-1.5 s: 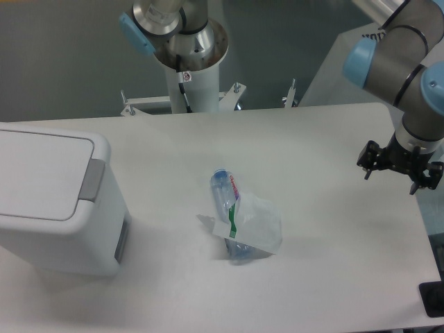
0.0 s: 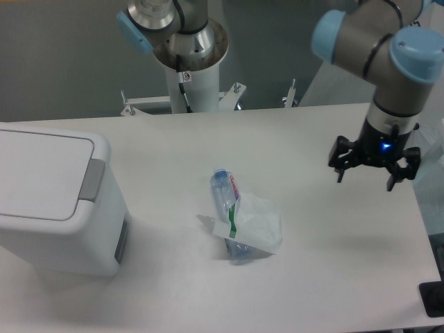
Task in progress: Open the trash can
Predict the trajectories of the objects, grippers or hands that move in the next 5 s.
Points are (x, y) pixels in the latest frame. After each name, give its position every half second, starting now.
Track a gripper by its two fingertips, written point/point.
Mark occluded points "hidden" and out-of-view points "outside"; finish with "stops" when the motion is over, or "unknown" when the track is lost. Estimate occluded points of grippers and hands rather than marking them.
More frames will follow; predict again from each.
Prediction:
gripper: (388, 188)/(341, 180) (335, 196)/(286, 189) (241, 184)/(189, 176) (180, 172)/(126, 164) (150, 183)/(94, 174) (147, 186)/(93, 178) (150, 191)/(97, 183) (150, 193)/(98, 185) (150, 193)/(98, 185) (164, 190)/(109, 183) (254, 193)/(205, 192)

